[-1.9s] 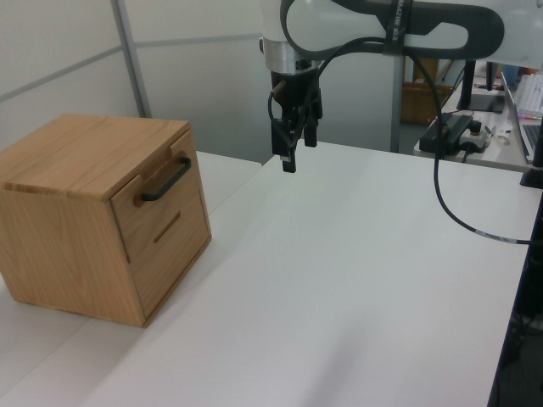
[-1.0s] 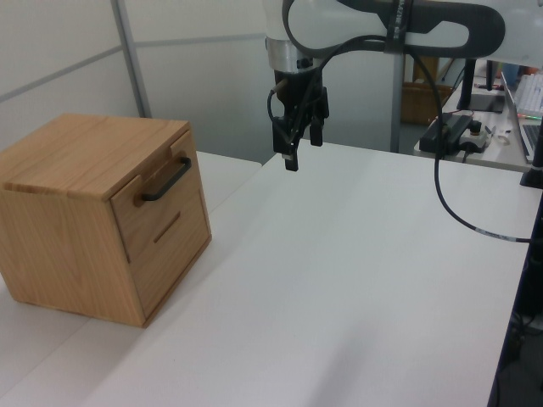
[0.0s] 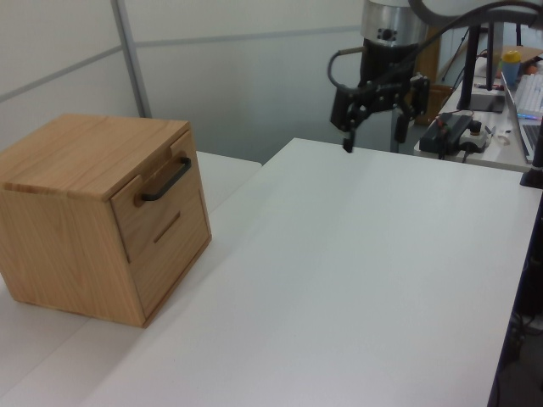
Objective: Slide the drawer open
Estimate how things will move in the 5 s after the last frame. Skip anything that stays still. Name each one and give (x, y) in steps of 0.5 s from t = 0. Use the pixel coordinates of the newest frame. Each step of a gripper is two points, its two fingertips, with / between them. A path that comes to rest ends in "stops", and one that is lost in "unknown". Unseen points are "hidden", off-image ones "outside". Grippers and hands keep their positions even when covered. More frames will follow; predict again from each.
wooden drawer with black handle: (153, 192) (153, 192) (153, 192) (153, 192) (153, 192) (153, 192) (153, 192) (154, 192) (170, 197) (191, 202) (207, 205)
gripper: (397, 141)/(349, 150) (339, 175)/(296, 153) (265, 188)/(237, 155) (222, 192)/(196, 160) (185, 203)/(158, 172) (183, 195)/(159, 168) (179, 195)/(165, 181) (173, 188)/(168, 182) (200, 192)/(194, 188) (251, 215)/(243, 213) (277, 214)/(269, 212)

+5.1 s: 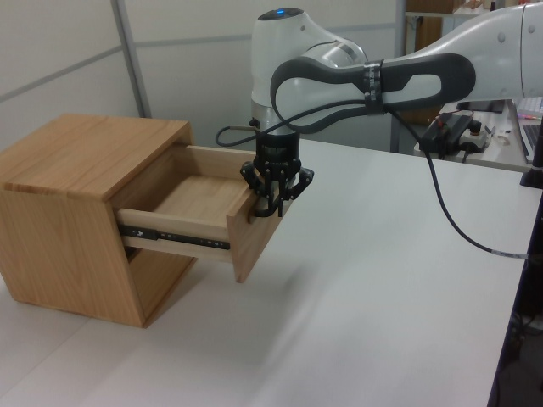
gripper: (280, 214)/(272, 213) (290, 201)/(268, 198) (311, 179)/(266, 184) (333, 164)/(301, 185) (328, 160)/(308, 186) (325, 161)/(307, 187) (321, 157)/(302, 183) (320, 159)/(301, 185) (318, 167)/(300, 193) stops

